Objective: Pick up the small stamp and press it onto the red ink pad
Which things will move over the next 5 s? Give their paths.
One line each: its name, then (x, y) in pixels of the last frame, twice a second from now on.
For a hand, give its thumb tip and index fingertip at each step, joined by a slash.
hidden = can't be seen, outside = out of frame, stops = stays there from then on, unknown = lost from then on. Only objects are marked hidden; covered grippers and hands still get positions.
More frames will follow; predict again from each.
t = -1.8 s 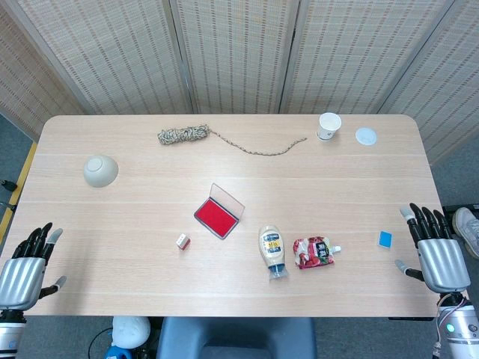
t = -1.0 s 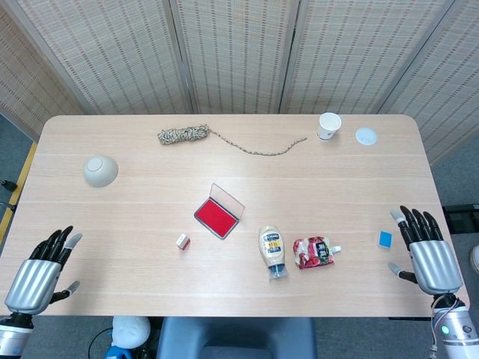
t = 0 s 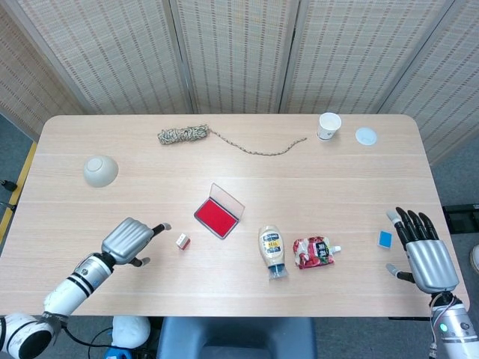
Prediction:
small white and red stamp: (183, 242) (183, 242) (183, 242) (183, 242) (183, 242) (182, 242) (181, 244) (174, 238) (178, 225) (195, 218) (207, 214)
left robot hand: (148, 260)/(169, 227) (161, 255)/(180, 227) (170, 252)/(188, 227) (175, 249)/(192, 228) (176, 248)/(190, 231) (176, 248)/(186, 234) (176, 248)/(184, 235) (168, 243)/(177, 230) (175, 229)/(182, 216) (192, 222)/(200, 210) (203, 219)/(211, 207)
right robot hand: (388, 266)/(388, 212) (388, 265)/(389, 211) (390, 264)/(392, 210) (393, 262)/(396, 207) (393, 261)/(395, 207) (392, 261)/(395, 207) (392, 261)/(394, 207) (391, 262)/(393, 207) (393, 261)/(397, 207) (397, 259)/(402, 205) (402, 257)/(408, 202)

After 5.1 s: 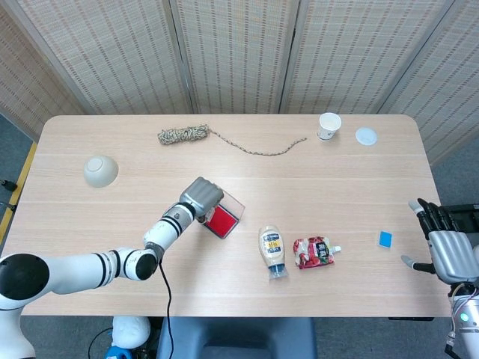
small white and red stamp: (209, 214) (217, 215) (218, 216) (218, 218) (219, 218) (216, 223) (205, 229) (201, 237) (203, 241) stops
left robot hand: (205, 218)/(213, 206) (213, 219)/(221, 208) (213, 220)/(222, 209) (213, 222)/(222, 210) (215, 223)/(224, 211) (211, 228)/(221, 214) (200, 235)/(209, 220) (195, 243)/(204, 227) (197, 246)/(206, 231) stops

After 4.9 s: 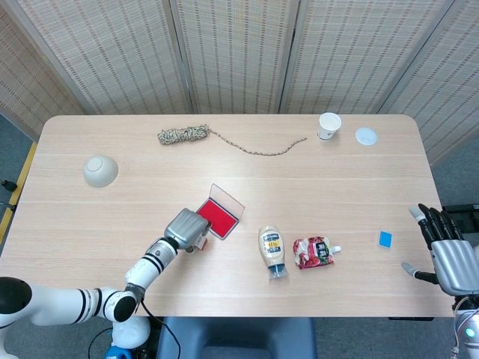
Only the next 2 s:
left robot hand: (197, 247)/(204, 234) (194, 248)/(203, 233) (194, 253)/(207, 224) (124, 257)/(121, 219) (67, 260)/(52, 215)

